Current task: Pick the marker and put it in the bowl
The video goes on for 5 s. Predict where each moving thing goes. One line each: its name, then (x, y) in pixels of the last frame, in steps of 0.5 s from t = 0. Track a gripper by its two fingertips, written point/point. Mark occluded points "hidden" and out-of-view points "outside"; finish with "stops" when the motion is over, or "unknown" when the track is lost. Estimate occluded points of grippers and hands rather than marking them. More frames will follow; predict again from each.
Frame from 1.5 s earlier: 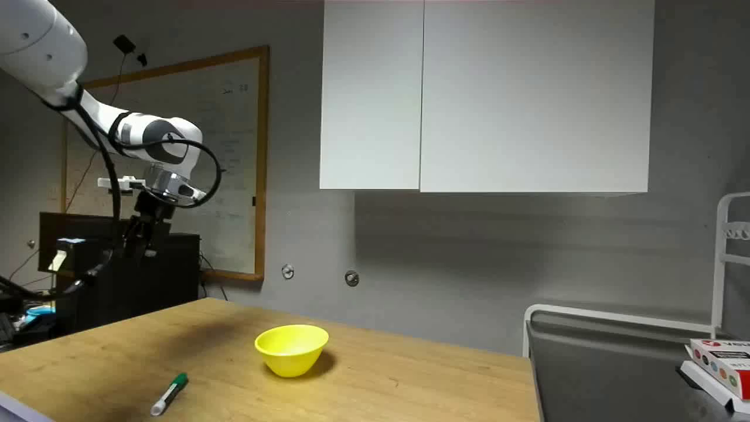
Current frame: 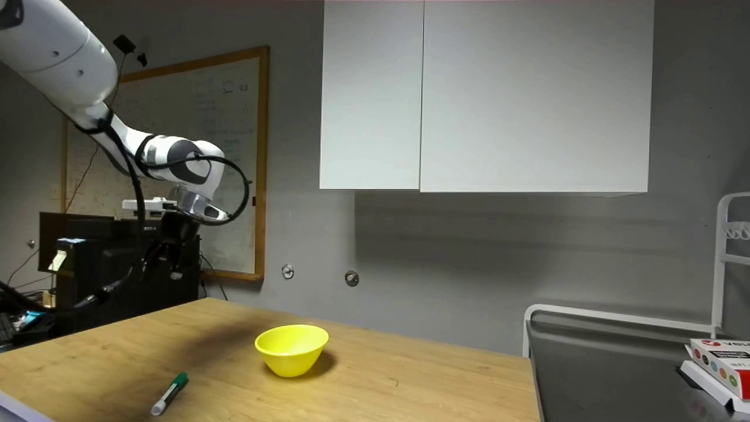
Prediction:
gripper: (168, 289)/(146, 283) (187, 338)/(157, 334) (198, 371)/(169, 364) (203, 394)/(175, 383) (202, 394)/(173, 382) (197, 379)/(168, 369) (195, 382)/(165, 372) (192, 390)/(161, 380) (186, 398)/(160, 388) (180, 394)/(170, 391) (177, 385)/(170, 383)

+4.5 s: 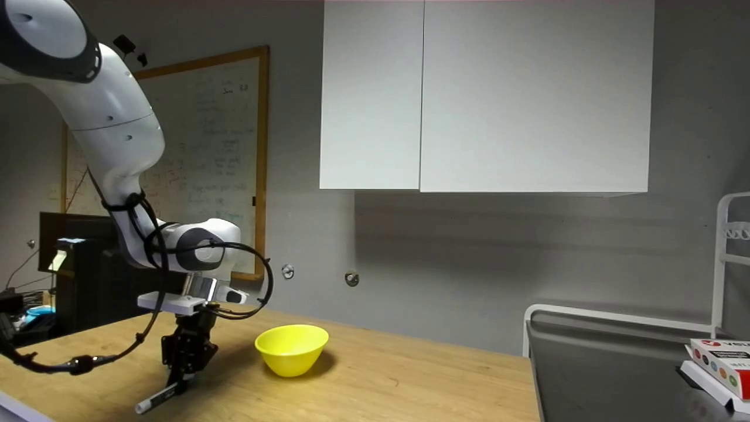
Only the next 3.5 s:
green-capped marker: (165, 394) (165, 380) (187, 314) (244, 266) (289, 269) (307, 300) (311, 332) (308, 345)
gripper: (179, 394)/(171, 391) (177, 383)/(170, 380) (197, 314)/(193, 313) (251, 262)/(249, 261) (298, 266)/(297, 266) (314, 300)/(314, 300) (320, 332)/(320, 332) (324, 335)/(324, 335)

